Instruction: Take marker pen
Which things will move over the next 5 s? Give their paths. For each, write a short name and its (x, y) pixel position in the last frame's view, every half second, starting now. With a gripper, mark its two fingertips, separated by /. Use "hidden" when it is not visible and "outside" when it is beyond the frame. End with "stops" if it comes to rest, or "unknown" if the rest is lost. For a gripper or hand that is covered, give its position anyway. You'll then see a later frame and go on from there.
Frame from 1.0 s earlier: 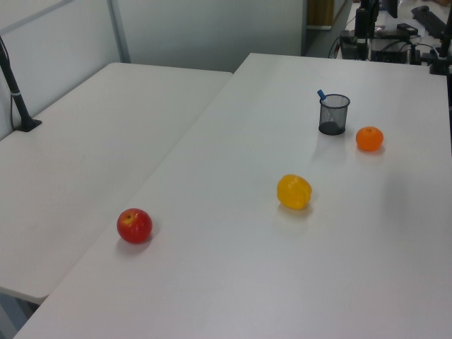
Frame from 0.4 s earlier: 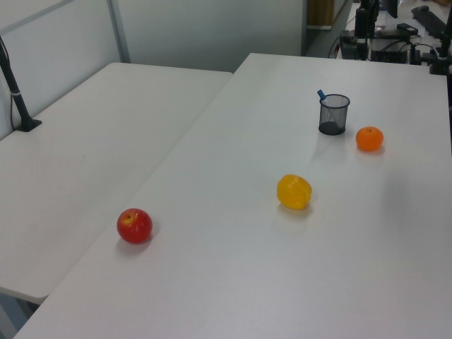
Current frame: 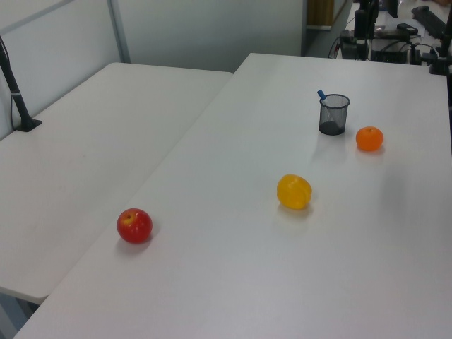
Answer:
white marker with blue cap: (328, 110) (328, 110) (328, 110) (328, 110) (328, 110) (328, 110) (329, 110) (328, 103) (331, 67) (331, 68) (324, 93)
gripper: (369, 39)/(361, 53) (356, 43)/(346, 56) (341, 61)/(333, 75) (330, 79)/(323, 92) (327, 89)/(323, 97) (326, 94)/(323, 99) (325, 95)/(324, 98) (323, 89)/(321, 92) (326, 50)/(324, 52) (327, 46)/(325, 49) (317, 75)/(314, 78)

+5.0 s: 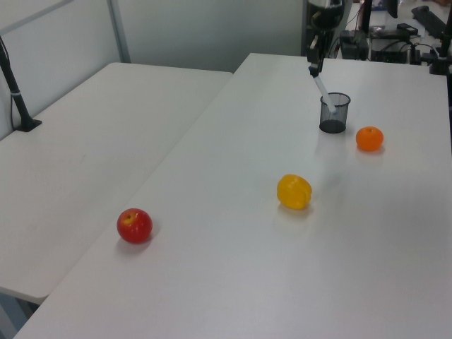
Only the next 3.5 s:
white marker with blue cap: (323, 91) (327, 124) (323, 159) (312, 188) (306, 196) stops
gripper: (317, 73)/(314, 76) (318, 106)/(316, 109) (320, 129)/(318, 133) (322, 124)/(315, 136) (320, 102)/(310, 118) (338, 59)/(329, 74) (346, 49)/(338, 63) (347, 50)/(339, 64)

